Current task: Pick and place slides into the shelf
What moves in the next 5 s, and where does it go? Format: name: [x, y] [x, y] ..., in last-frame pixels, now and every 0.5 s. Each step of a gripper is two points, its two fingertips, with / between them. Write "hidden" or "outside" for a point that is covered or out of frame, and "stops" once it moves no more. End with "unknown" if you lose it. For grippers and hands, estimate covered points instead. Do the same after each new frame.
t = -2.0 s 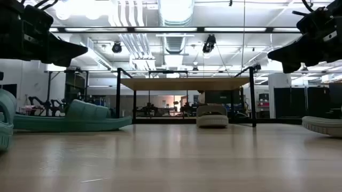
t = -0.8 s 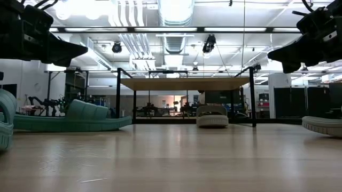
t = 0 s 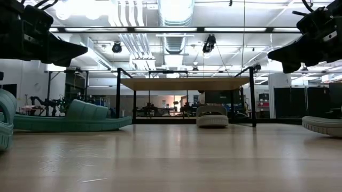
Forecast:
robot's left gripper: [82, 51]/[82, 51] [82, 51]/[82, 51] [82, 51]/[82, 51] [82, 51]/[82, 51] [82, 51]/[82, 51] [82, 51]/[82, 51] [83, 34]/[83, 34] [78, 8]/[75, 4] [79, 9]/[76, 4] [83, 18]/[81, 14] [88, 25]/[85, 21]
robot's right gripper: [268, 57]/[268, 57] [268, 57]/[268, 57] [268, 55]/[268, 55] [268, 60]/[268, 60] [269, 86]/[269, 86] [257, 47]/[257, 47] [263, 9]/[263, 10] outside/[255, 11] outside outside outside

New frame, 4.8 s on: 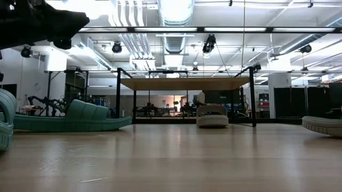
beige slide sandal: [336, 124] [336, 124] [336, 124] [336, 124] [336, 125] [331, 99] [326, 74] [316, 50] [302, 26] [284, 5] [255, 1]
robot's right gripper: outside outside outside outside outside outside outside [310, 33]/[310, 33] [278, 14]/[278, 14] outside outside

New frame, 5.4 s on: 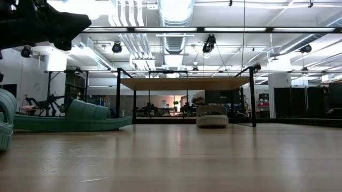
beige slide sandal: hidden hidden [232, 1] [238, 2] [246, 3] [246, 6] [240, 13] [232, 22] [227, 30] [226, 35] [224, 41]
robot's right gripper: outside outside outside outside outside [231, 3]/[231, 3] [225, 13]/[225, 13] [222, 21]/[222, 21] [221, 29]/[221, 28] [221, 33]/[221, 33] [222, 38]/[222, 38]

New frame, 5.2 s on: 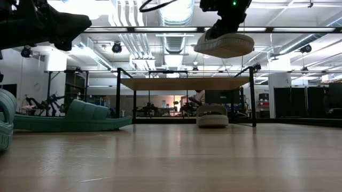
beige slide sandal: [224, 43] [226, 48] [227, 53] [224, 59] [223, 64] [222, 68] [226, 71] stops
robot's right gripper: [222, 39]/[222, 39] [224, 43]/[224, 43] [227, 48]/[227, 48] [222, 54]/[222, 54] [223, 61]/[223, 61] [223, 65]/[223, 65] [223, 71]/[223, 71] [225, 71]/[225, 71] [224, 73]/[224, 72] [224, 74]/[225, 71] [226, 72]/[227, 69]

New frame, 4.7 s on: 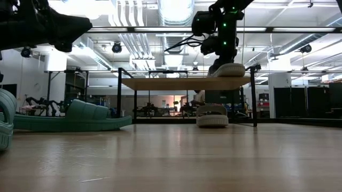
robot's right gripper: [225, 75]/[225, 72] [226, 68]/[227, 66] [225, 56]/[226, 55] [219, 24]/[219, 25] outside outside outside [246, 10]/[240, 14] [246, 31]/[237, 31] [234, 54]/[226, 48] [228, 72]/[221, 61]

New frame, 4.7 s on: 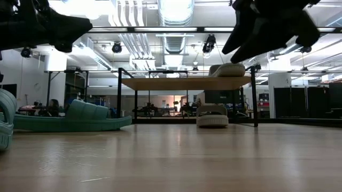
robot's right gripper: [230, 61]/[223, 53] [229, 79]/[222, 67] [226, 95]/[220, 82] [224, 101]/[220, 88] [224, 104]/[219, 91] [225, 117]/[220, 102] [219, 117]/[217, 103] [215, 119]/[213, 106] [212, 120]/[210, 108] [213, 124]/[210, 112] [215, 129]/[211, 117]

